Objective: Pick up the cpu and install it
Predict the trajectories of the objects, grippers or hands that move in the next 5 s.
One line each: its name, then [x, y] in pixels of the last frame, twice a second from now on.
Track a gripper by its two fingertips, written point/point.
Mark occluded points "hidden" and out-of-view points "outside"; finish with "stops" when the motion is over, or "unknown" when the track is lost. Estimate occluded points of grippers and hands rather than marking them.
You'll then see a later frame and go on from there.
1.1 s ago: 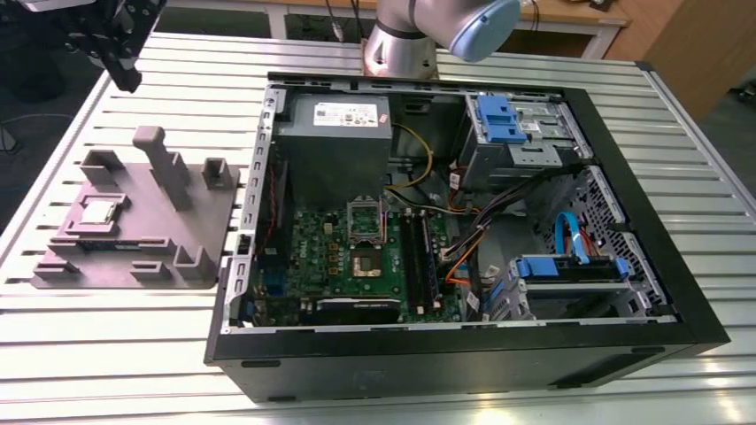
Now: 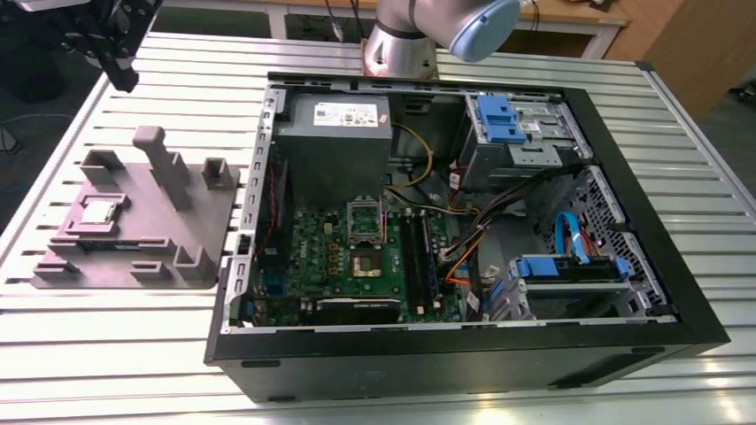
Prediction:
gripper: [132, 92]/[132, 92] [129, 92]/[129, 92] [127, 92]/[127, 92] [125, 92]/[125, 92] [121, 92]/[120, 92] [113, 91]/[113, 91] [107, 91]/[107, 91] [88, 91]/[88, 91] [81, 91]/[80, 91] stops

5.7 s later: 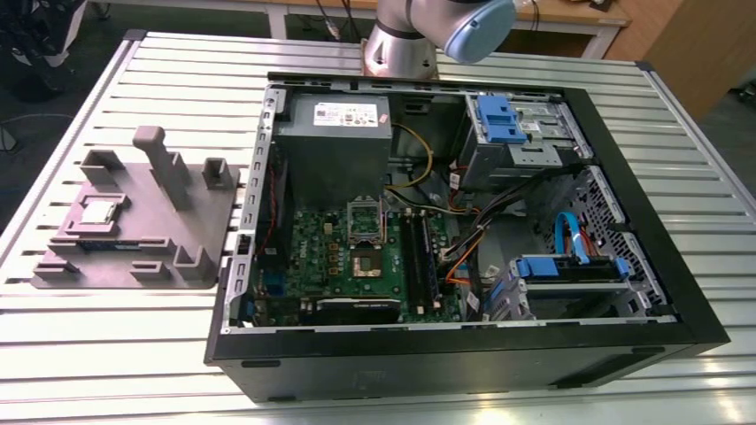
gripper: [70, 91]/[69, 91] [67, 91]/[67, 91] [65, 91]/[65, 91] [64, 91]/[63, 91] [61, 91]/[60, 91] [58, 91]/[58, 91] stops

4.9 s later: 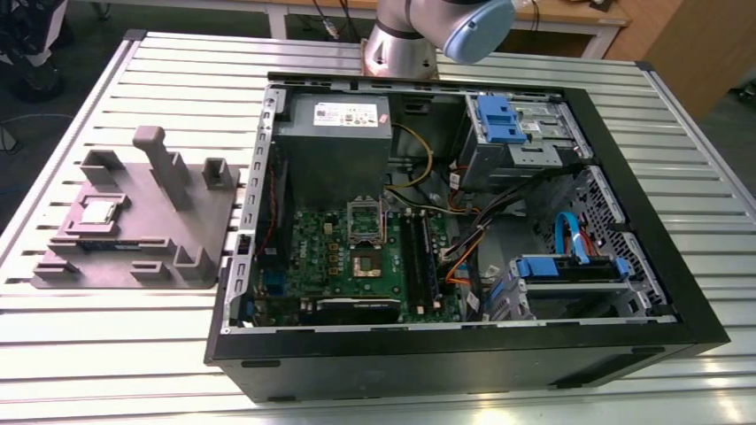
gripper: [53, 91]/[52, 91] [52, 91]/[51, 91] [33, 91]/[33, 91] [11, 91]/[11, 91] [2, 91]/[2, 91] [1, 91]/[0, 91] [0, 91]/[0, 91] [7, 91]/outside [15, 91]/outside [20, 90]/outside [22, 90]/outside

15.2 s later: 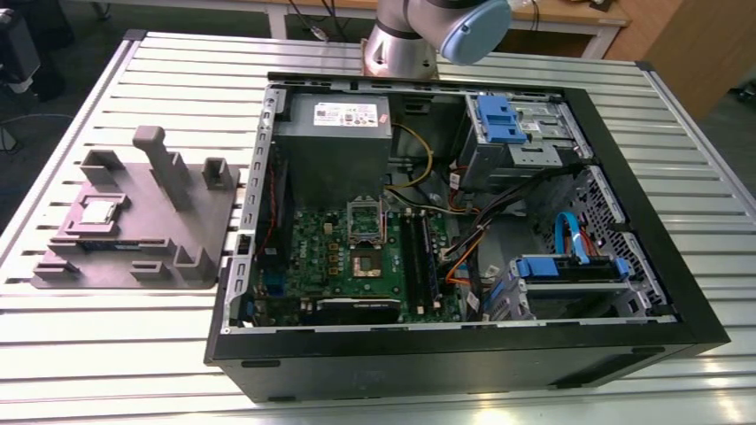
gripper: [35, 115]/outside [36, 116]/outside [38, 119]/outside [38, 120]/outside [42, 124]/outside [52, 132]/[3, 129] [60, 140]/[12, 137] [65, 146]/[18, 144] [71, 152]/[24, 150] [77, 157]/[32, 156] [81, 164]/[36, 162]

